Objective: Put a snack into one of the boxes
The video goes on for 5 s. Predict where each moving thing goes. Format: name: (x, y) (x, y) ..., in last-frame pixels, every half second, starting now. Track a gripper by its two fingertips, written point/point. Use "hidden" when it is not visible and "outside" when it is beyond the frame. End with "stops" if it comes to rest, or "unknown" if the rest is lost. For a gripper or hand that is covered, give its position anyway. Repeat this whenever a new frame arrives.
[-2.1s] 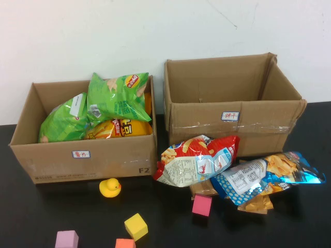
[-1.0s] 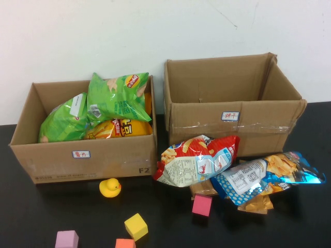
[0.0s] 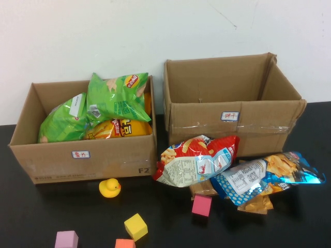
red and white snack bag: (197, 160) (197, 160) (197, 160) (197, 160) (197, 160) (197, 160) (207, 155) (135, 83) (102, 73) (93, 90) (99, 92)
small orange snack packet: (257, 195) (257, 195) (257, 195) (257, 195) (257, 195) (257, 195) (267, 203) stops
blue chip bag: (265, 177) (265, 177) (265, 177) (265, 177) (265, 177) (265, 177) (270, 183) stops
green Lay's chip bag: (117, 98) (117, 98) (117, 98) (117, 98) (117, 98) (117, 98) (117, 98) (117, 98) (117, 98) (123, 97) (125, 96)
robot's right gripper: outside outside outside (278, 151)/(278, 151) (194, 167)/(189, 136) (172, 174)/(168, 143) (174, 166)/(172, 155) (112, 56)/(119, 41) (96, 47)/(107, 42) (89, 68)/(100, 63) (98, 78)/(118, 72)

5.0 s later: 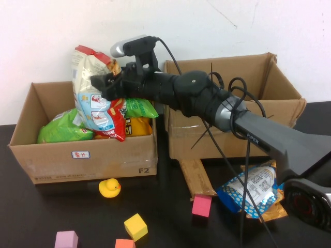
small orange snack packet: (268, 205) (268, 205) (268, 205) (268, 205) hidden hidden hidden hidden (267, 199) stops
blue chip bag: (270, 184) (270, 184) (270, 184) (270, 184) (270, 184) (270, 184) (269, 183) (267, 181) (266, 179) (265, 177) (266, 175)
robot's right gripper: (98, 78)/(118, 72) (94, 29)/(111, 19) (169, 17)/(169, 17) (247, 105)/(247, 105) (262, 233)/(262, 231) (254, 225)/(277, 212) (253, 217)/(272, 209) (245, 197)/(266, 188) (242, 210)/(263, 199) (254, 207)/(276, 200) (255, 200)/(274, 197)

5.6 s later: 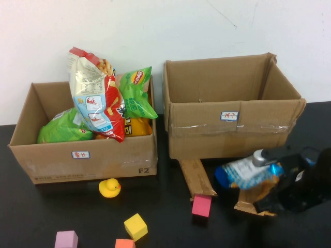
small orange snack packet: (268, 195) (282, 139) (241, 54) hidden hidden hidden hidden hidden hidden hidden hidden
robot's right gripper: (266, 202)/(267, 202) (282, 152)/(282, 152) (243, 64)/(244, 64) (213, 80)/(228, 77) outside outside outside outside outside outside outside

